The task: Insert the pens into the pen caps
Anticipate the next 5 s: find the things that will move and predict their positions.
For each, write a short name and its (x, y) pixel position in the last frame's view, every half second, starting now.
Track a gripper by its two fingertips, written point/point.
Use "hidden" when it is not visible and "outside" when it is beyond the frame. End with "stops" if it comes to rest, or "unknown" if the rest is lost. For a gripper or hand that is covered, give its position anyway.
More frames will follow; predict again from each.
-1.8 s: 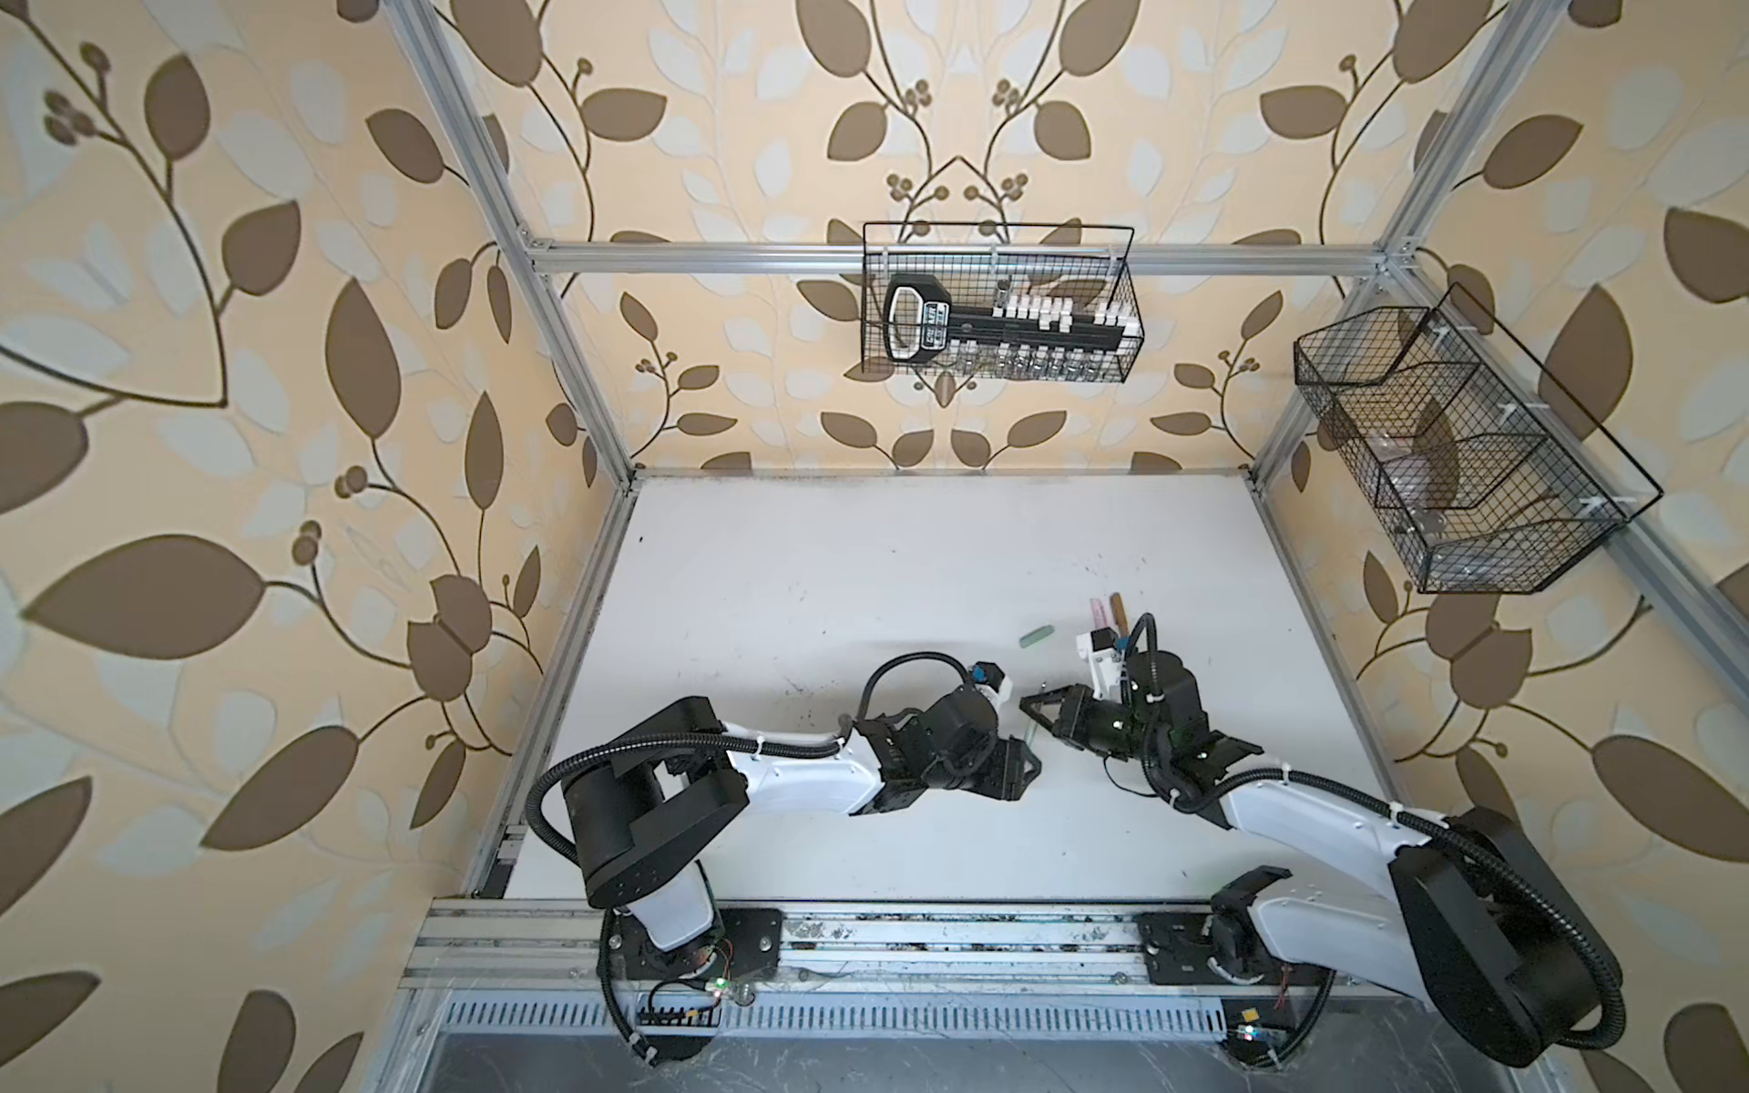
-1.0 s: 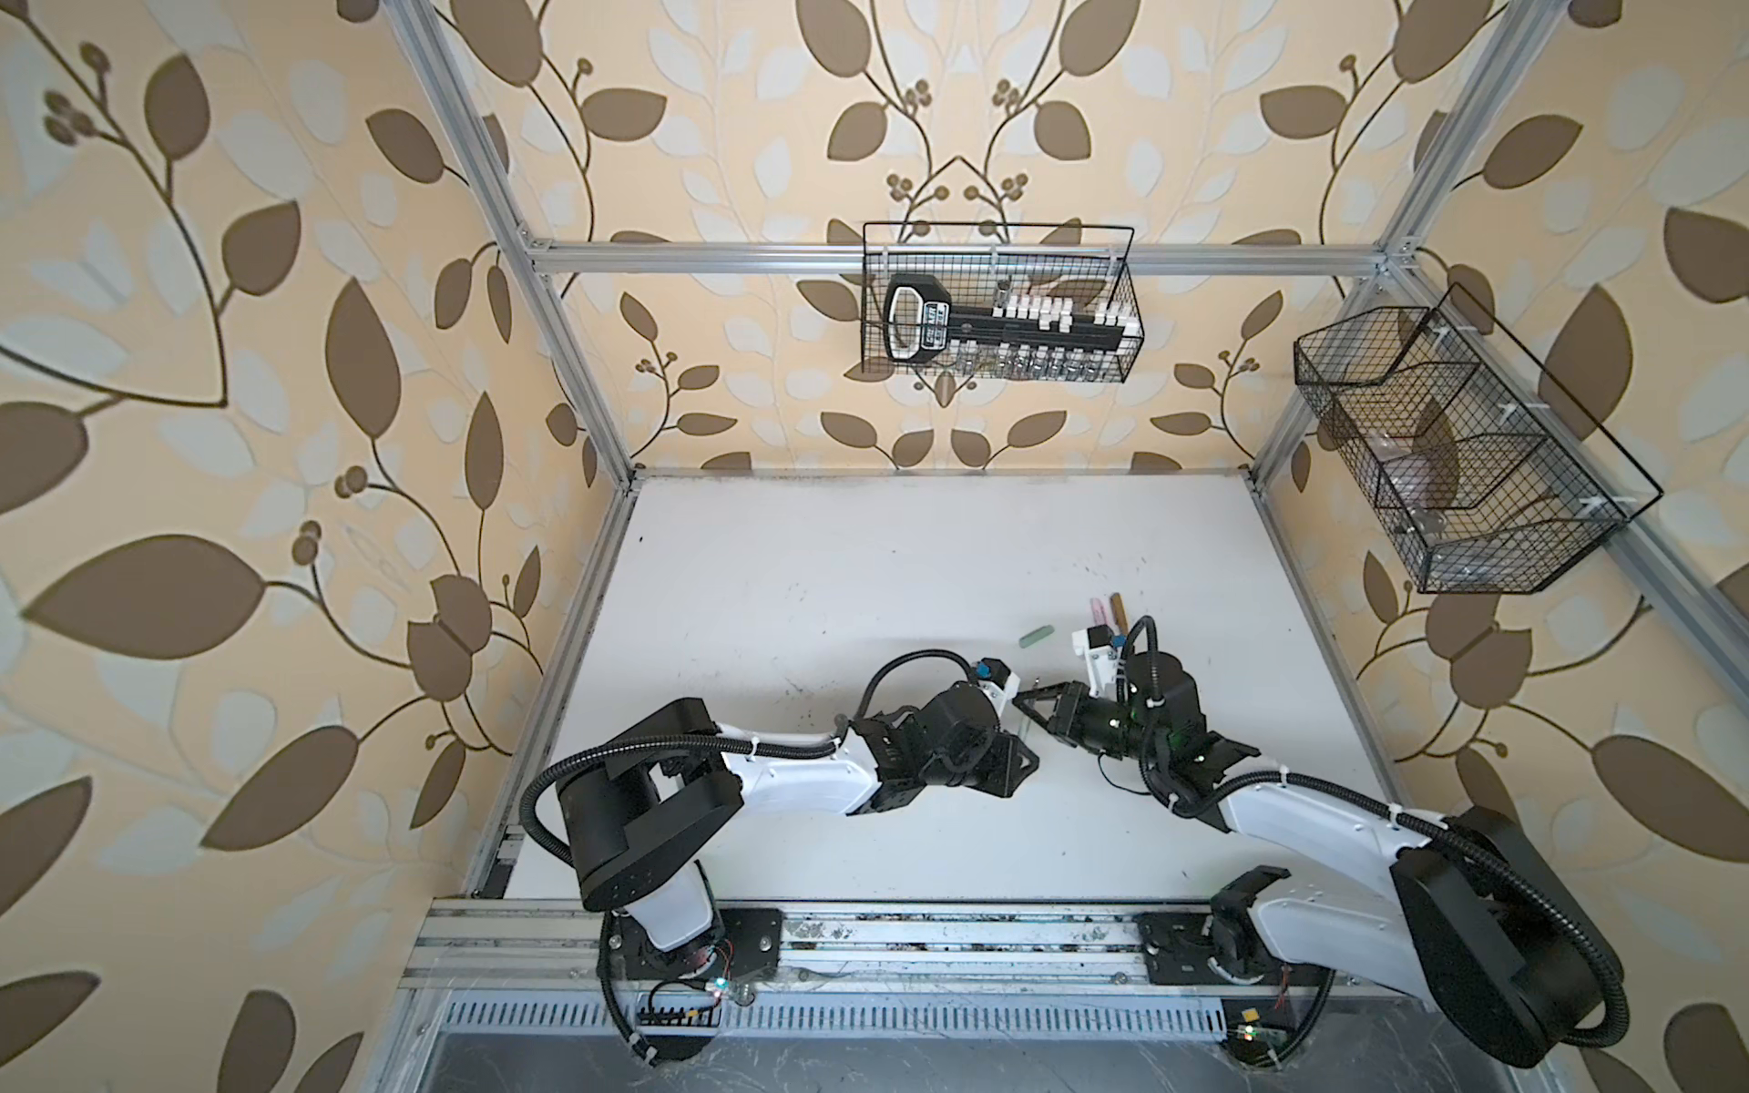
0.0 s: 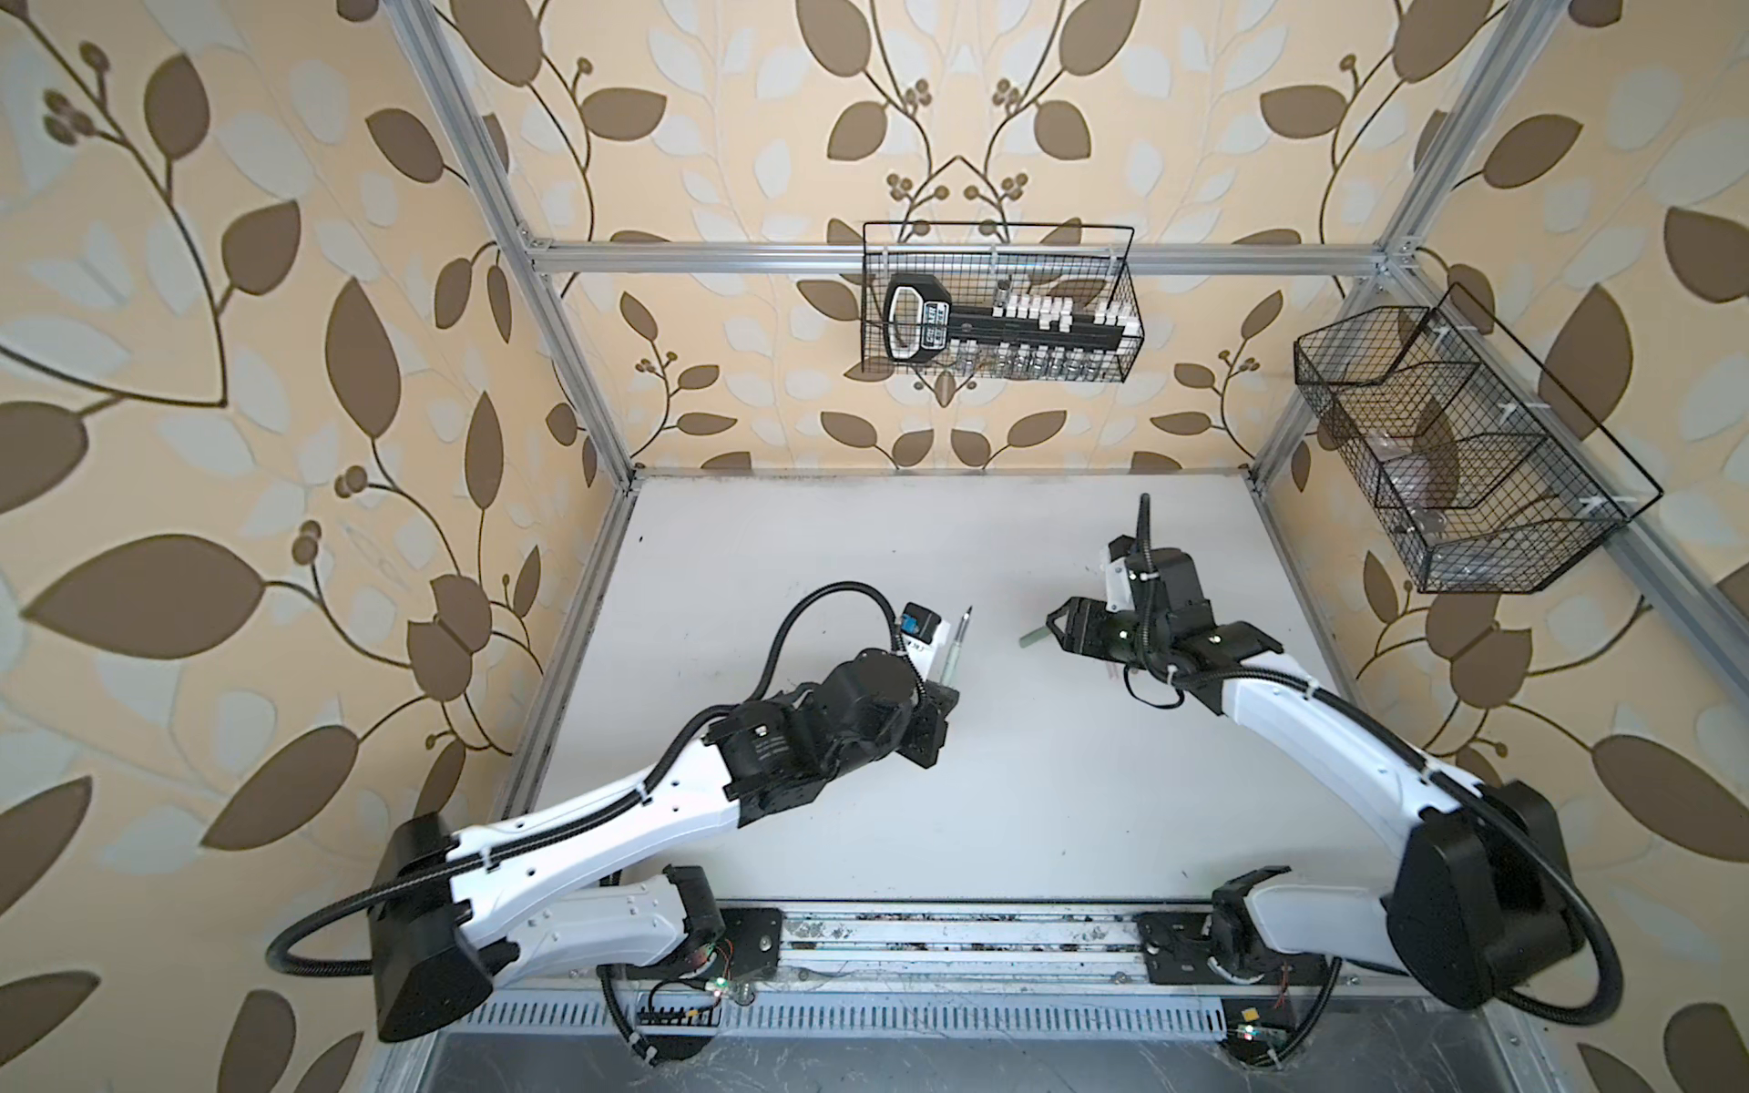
light green pen: (957, 653) (925, 656) (893, 659) (878, 660) (890, 649) (904, 628) (902, 625) (888, 637) stops
robot's left gripper: (947, 694)/(954, 698) (880, 701)/(887, 704) (872, 699)/(879, 702) (871, 701)/(879, 704) (881, 686)/(889, 689) (900, 663)/(908, 666) (897, 661)/(905, 664) (882, 676)/(889, 678) stops
robot's right gripper: (1050, 620)/(1086, 628) (1033, 646)/(1071, 651) (1007, 621)/(1042, 627) (970, 629)/(1002, 632) (971, 657)/(1002, 657) (998, 628)/(1033, 623) (996, 624)/(1031, 614) (1003, 663)/(1035, 658) (999, 655)/(1029, 653) stops

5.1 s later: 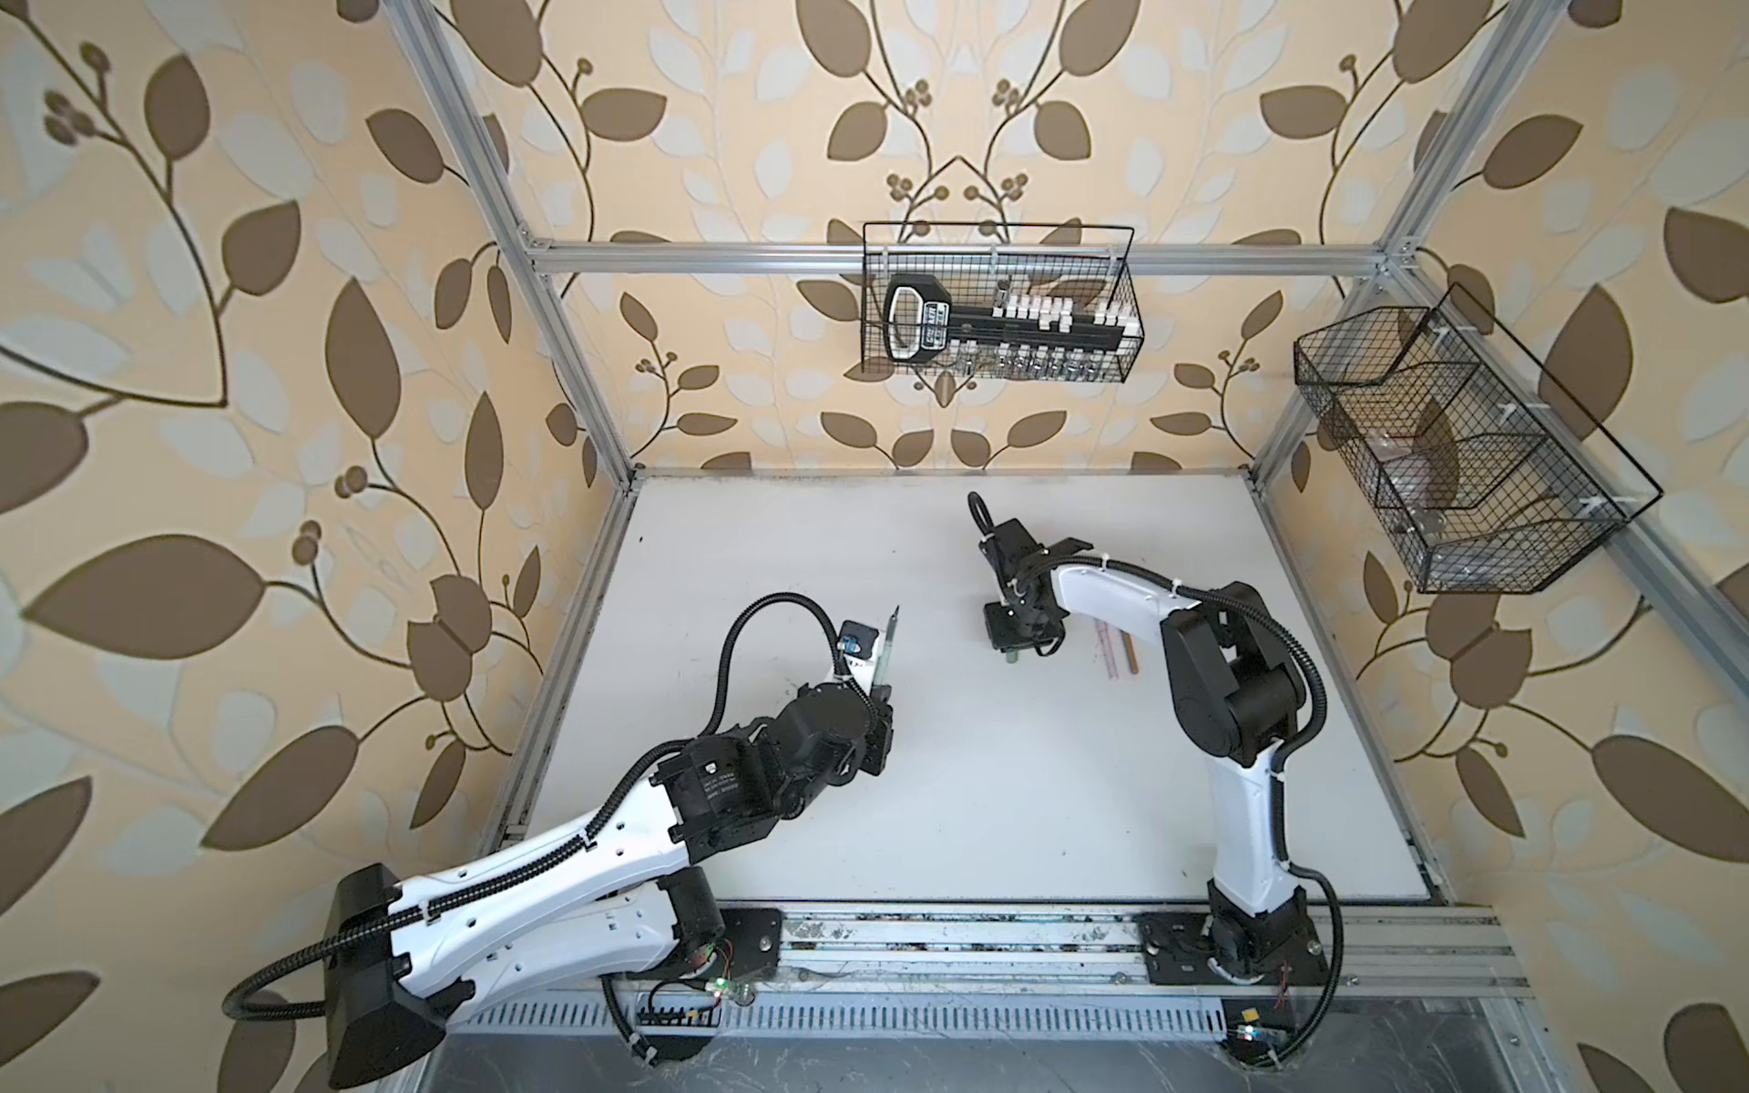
light green pen: (885, 650) (892, 650) (906, 654) (928, 662) (945, 668) (962, 674) (969, 665) (973, 657) (985, 668) (977, 667) (950, 655)
green pen cap: (1011, 648) (1018, 653) (1020, 647) (1005, 633) (1002, 611) (998, 590) (1016, 590) (1024, 588) (1025, 580) (1022, 584) (1008, 589)
robot's left gripper: (879, 689)/(886, 692) (884, 689)/(891, 692) (897, 694)/(904, 697) (921, 699)/(927, 703) (944, 705)/(950, 710) (956, 714)/(961, 719) (956, 698)/(962, 704) (971, 692)/(975, 698) (986, 712)/(989, 718) (973, 700)/(979, 705) (943, 682)/(949, 687)
robot's right gripper: (1003, 644)/(1021, 641) (1010, 646)/(1017, 645) (1011, 645)/(1017, 644) (1000, 621)/(1003, 621) (1020, 576)/(1021, 575) (1001, 581)/(1002, 580) (1014, 586)/(1015, 585) (1026, 583)/(1027, 581) (1025, 574)/(1026, 571) (1022, 575)/(1024, 573) (1011, 582)/(1014, 580)

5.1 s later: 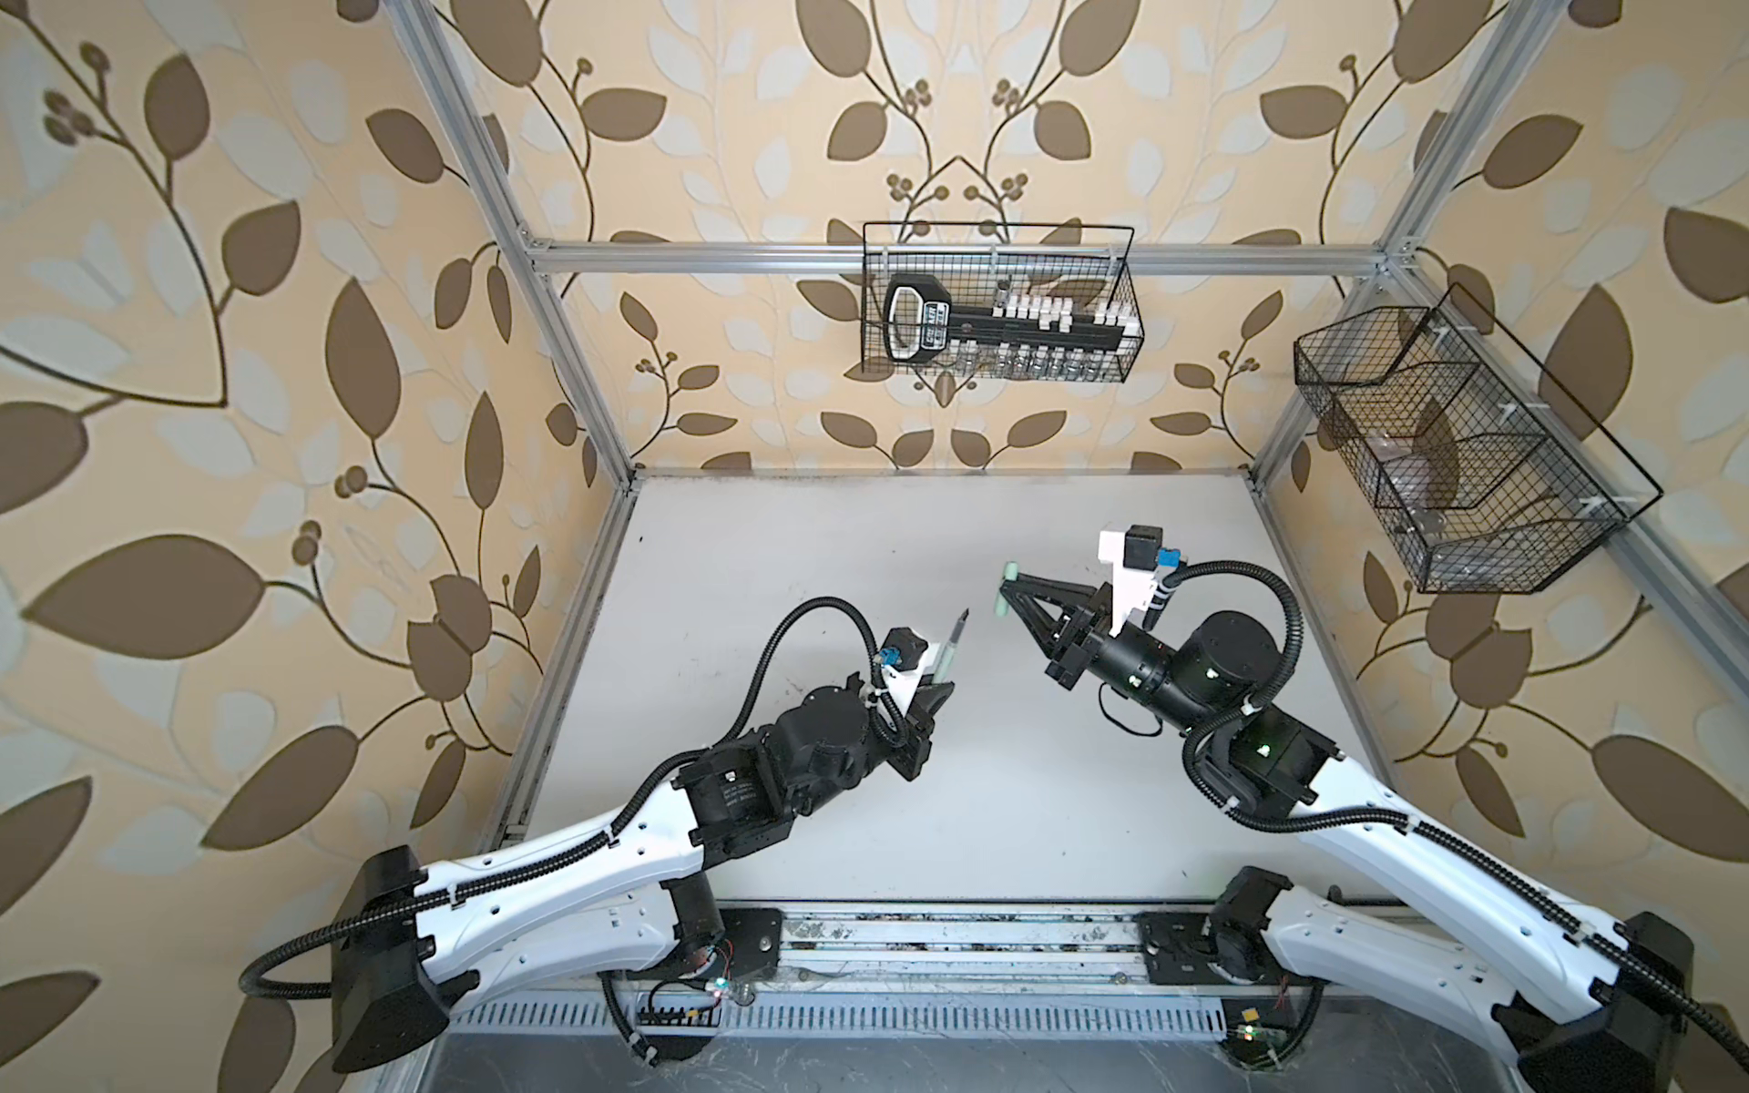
green pen cap: (1006, 590) (987, 580) (968, 571) (952, 574) (959, 575) (964, 577) (962, 584) (962, 587) (959, 595) stops
robot's right gripper: (1006, 584)/(1008, 582) (990, 577)/(992, 575) (971, 562)/(973, 560) (949, 570)/(951, 567) (957, 571)/(959, 568) (966, 571)/(967, 569) (963, 578)/(965, 576) (962, 581)/(964, 579) (961, 590)/(962, 588) stops

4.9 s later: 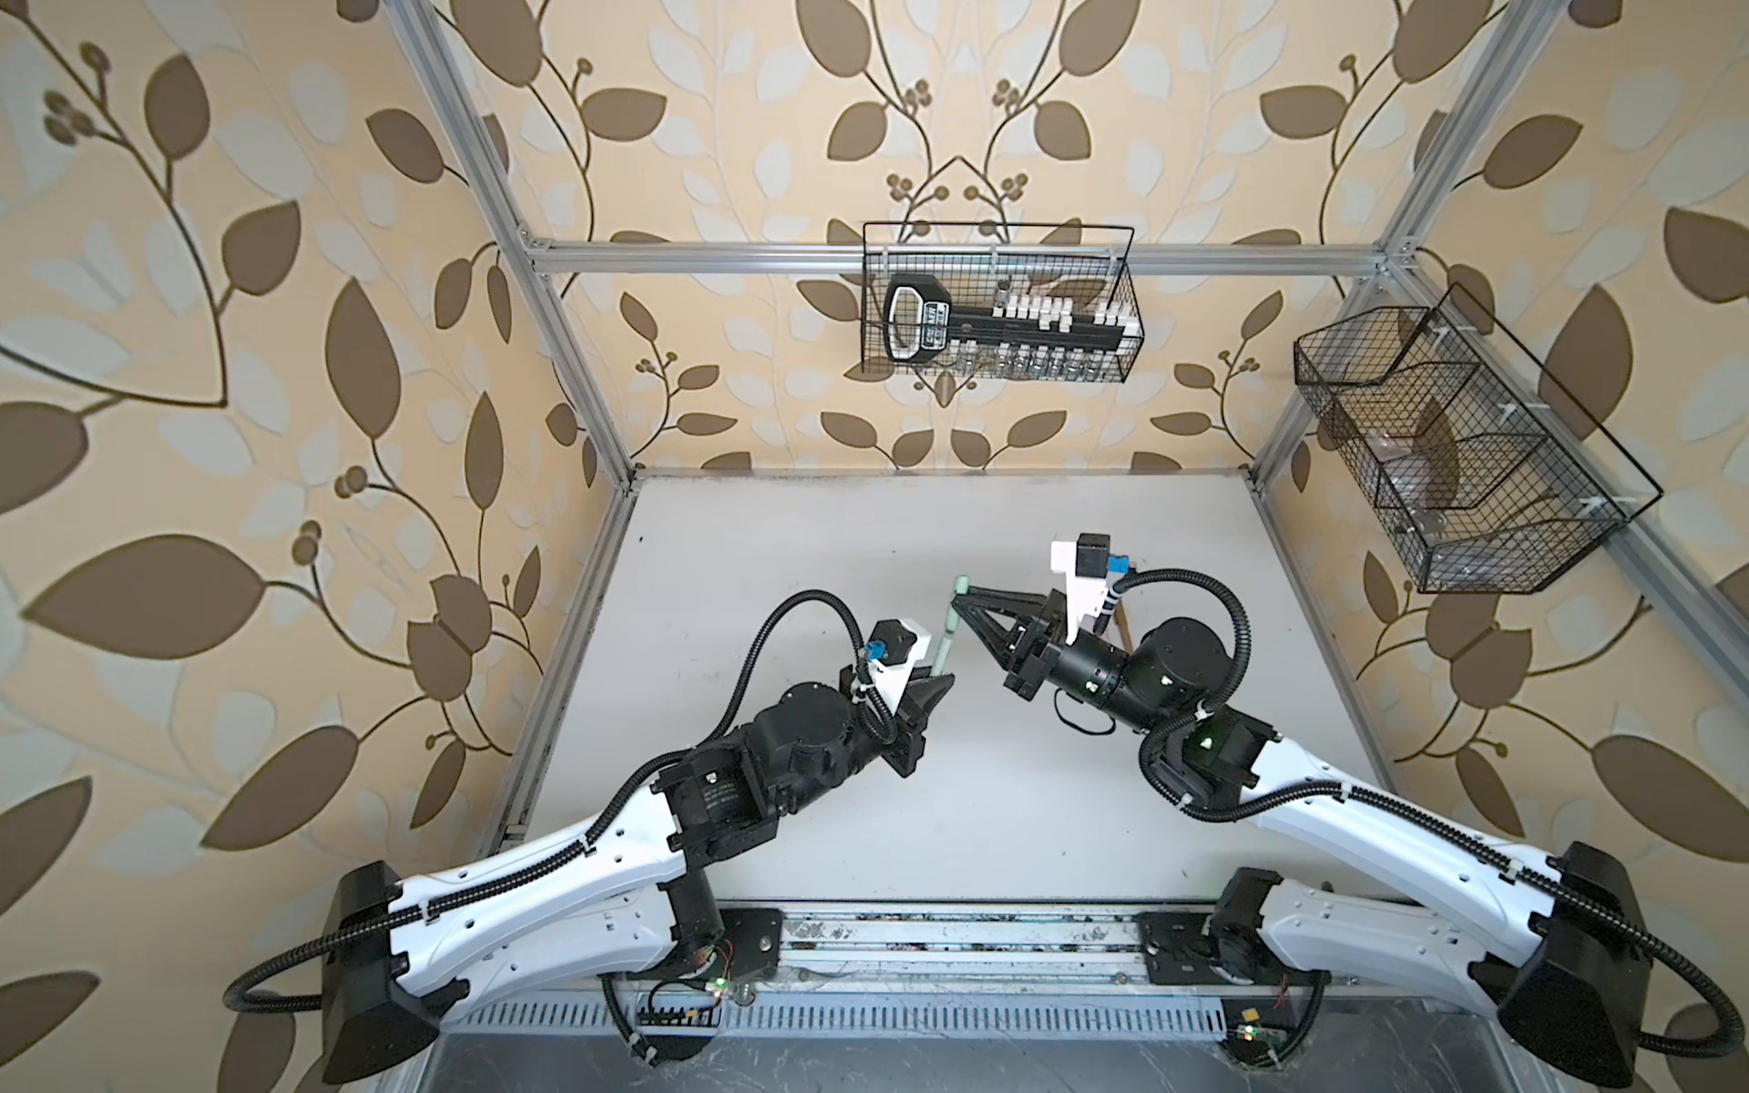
green pen cap: (957, 604) (962, 614) (977, 614) (984, 626) (987, 631) (983, 633) (979, 629) (975, 620) (974, 615) (974, 608) (970, 594)
robot's right gripper: (957, 599)/(958, 596) (957, 617)/(965, 607) (996, 613)/(1014, 585) (982, 607)/(995, 583) (982, 608)/(990, 596) (978, 613)/(980, 609) (977, 605)/(979, 601) (975, 595)/(978, 591) (976, 599)/(979, 597) (980, 597)/(984, 596) (971, 580)/(975, 579)

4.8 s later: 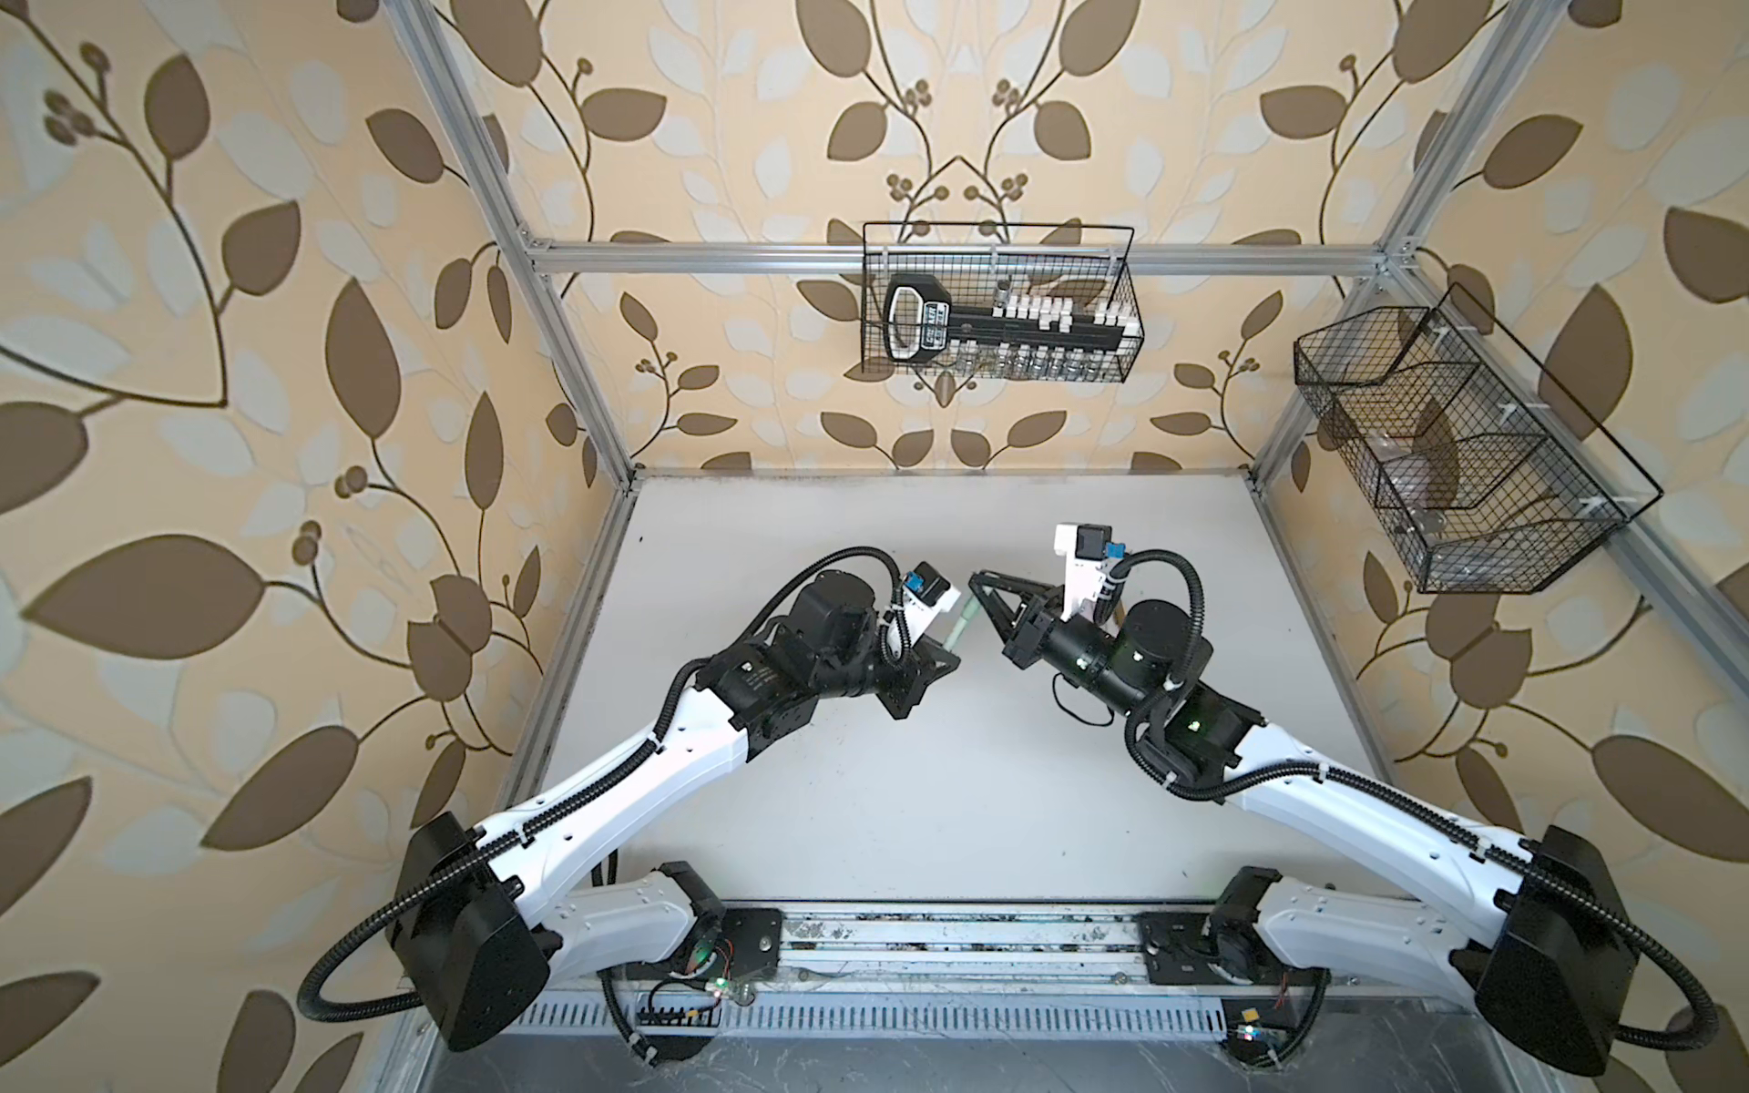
robot's left gripper: (950, 649)/(955, 655) (964, 652)/(968, 657) (967, 667)/(971, 671) (972, 678)/(975, 682) (973, 685)/(976, 689) (968, 678)/(972, 682) (957, 673)/(961, 678) (981, 637)/(985, 643) (969, 677)/(973, 680) stops
robot's right gripper: (969, 587)/(973, 586) (974, 589)/(985, 584) (984, 618)/(1003, 599) (969, 600)/(984, 583) (959, 582)/(966, 572) (956, 586)/(958, 584) (956, 588)/(957, 586) (963, 616)/(976, 594) (999, 637)/(1016, 619) (965, 644)/(977, 630) (959, 634)/(967, 624)

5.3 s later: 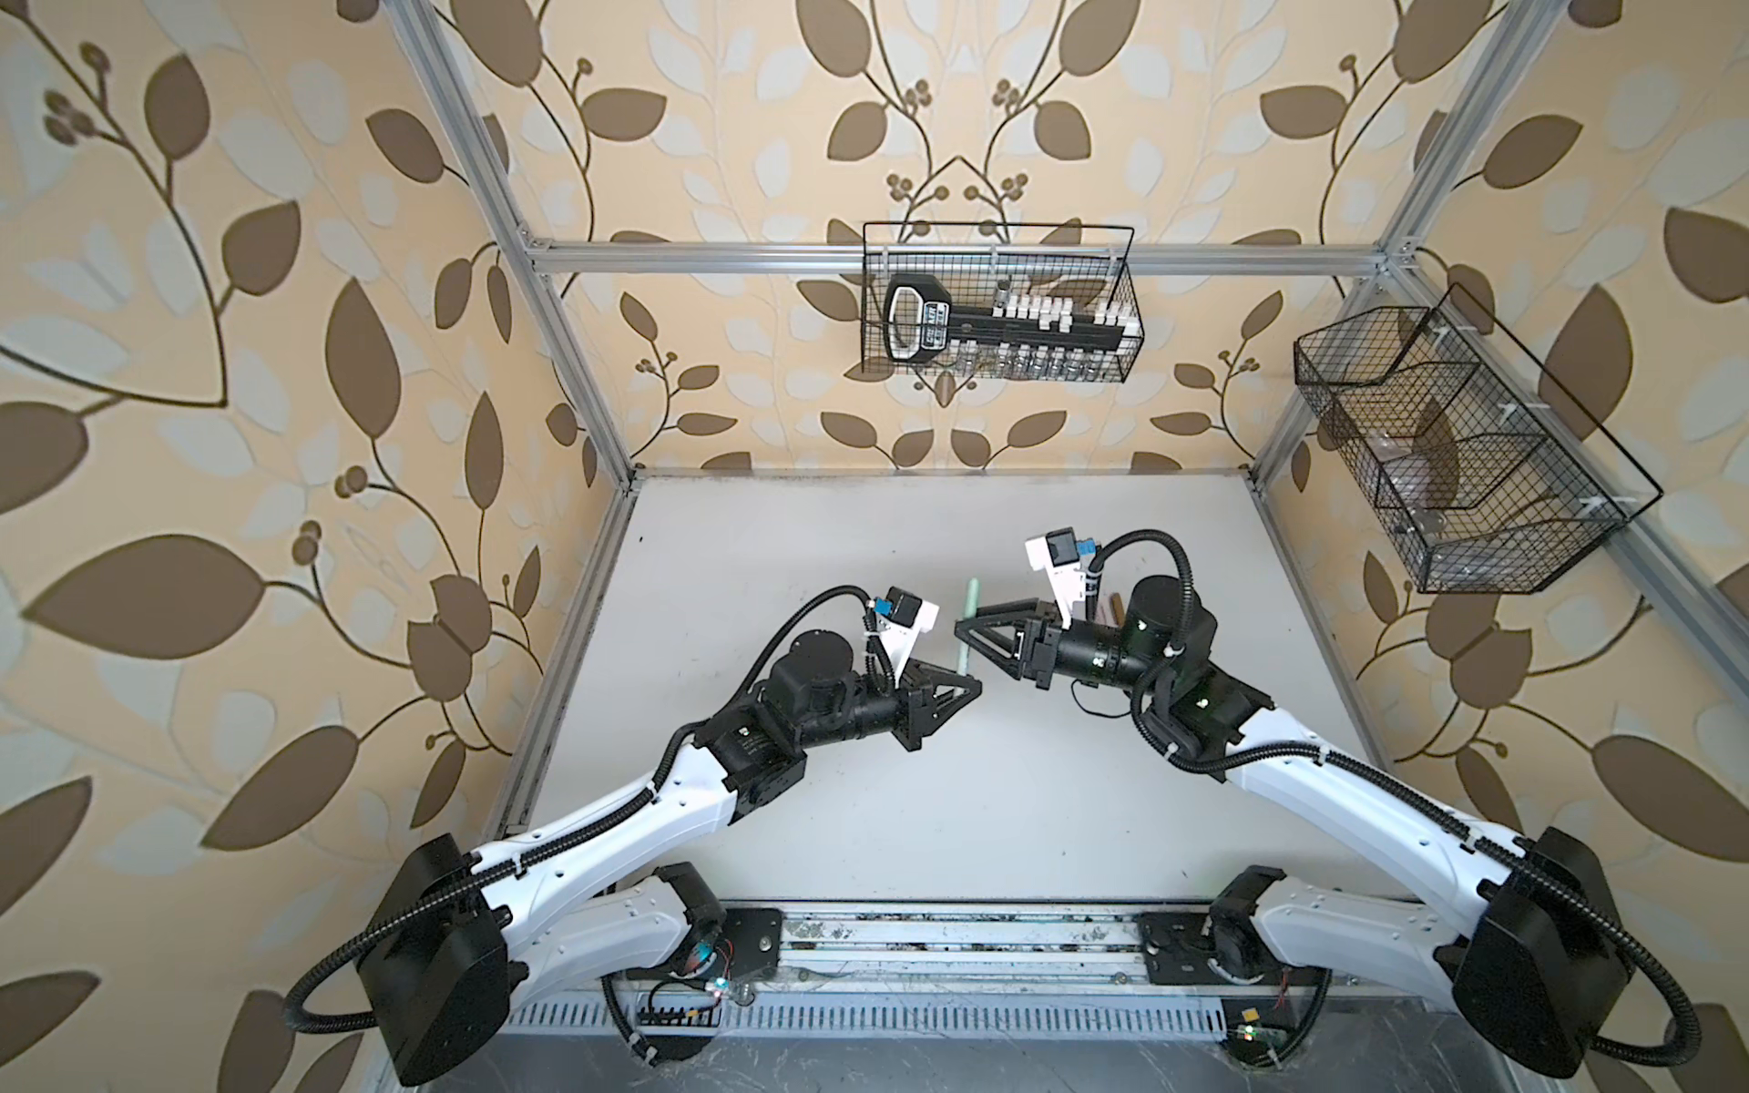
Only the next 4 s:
light green pen: (967, 639) (975, 639) (1013, 635) (1055, 647) (1062, 667) stops
green pen cap: (973, 607) (981, 601) (1016, 591) (1052, 596) hidden hidden (1055, 634) stops
robot's left gripper: (974, 683)/(979, 687) (975, 686)/(979, 689) (882, 675)/(930, 695) (734, 691)/(813, 685) (703, 692)/(784, 682) (693, 686)/(775, 674) (658, 663)/(737, 641) (633, 669)/(701, 645) (674, 659)/(738, 643)
robot's right gripper: (957, 628)/(964, 618) (958, 626)/(959, 624) (1016, 594)/(1019, 594) (1055, 633)/(1059, 633) (1055, 644)/(1059, 644) (1054, 642)/(1069, 642) (1059, 605)/(1088, 606) (1166, 663)/(1209, 669) (1145, 647)/(1216, 652)

